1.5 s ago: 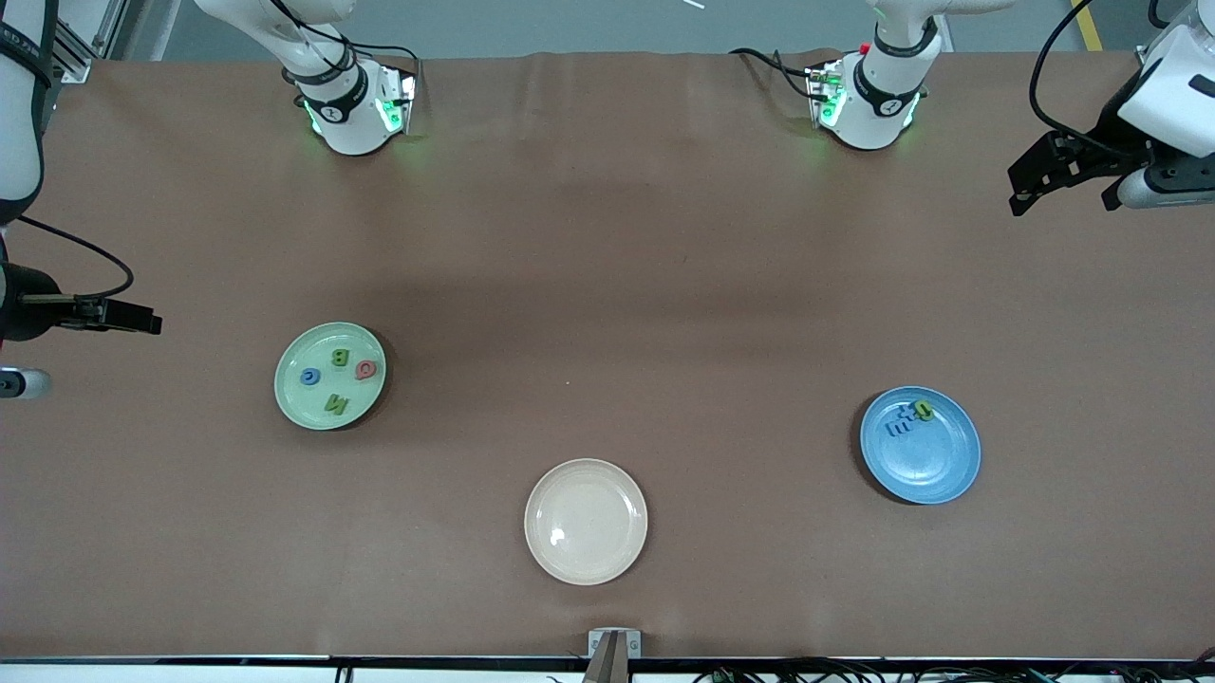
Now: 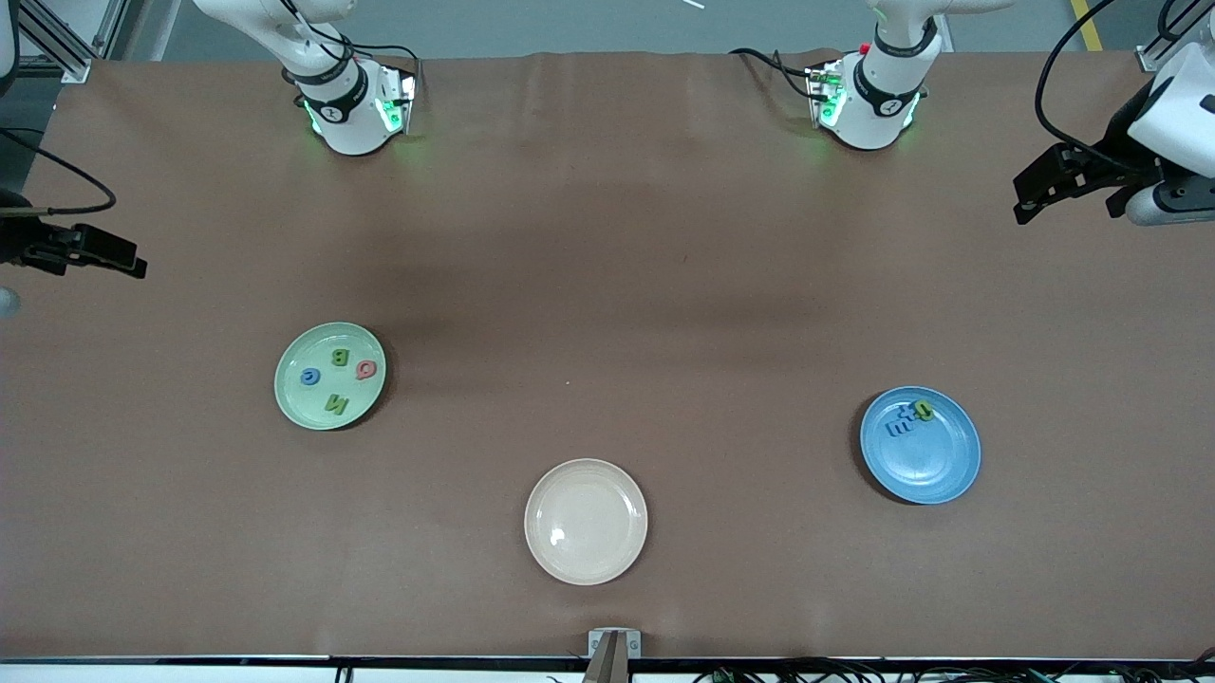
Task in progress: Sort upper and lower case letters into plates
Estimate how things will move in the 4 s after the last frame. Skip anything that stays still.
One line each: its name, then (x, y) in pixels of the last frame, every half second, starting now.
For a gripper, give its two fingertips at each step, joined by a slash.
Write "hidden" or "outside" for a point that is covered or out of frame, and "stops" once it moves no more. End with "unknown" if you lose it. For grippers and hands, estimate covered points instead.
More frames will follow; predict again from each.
robot's right gripper: (70, 269)/(143, 272) (77, 247)/(149, 249) (87, 225)/(159, 226) (81, 230)/(153, 230) (75, 231)/(149, 232) (63, 243)/(138, 245) (67, 243)/(142, 242) (71, 242)/(145, 241) (79, 243)/(152, 241)

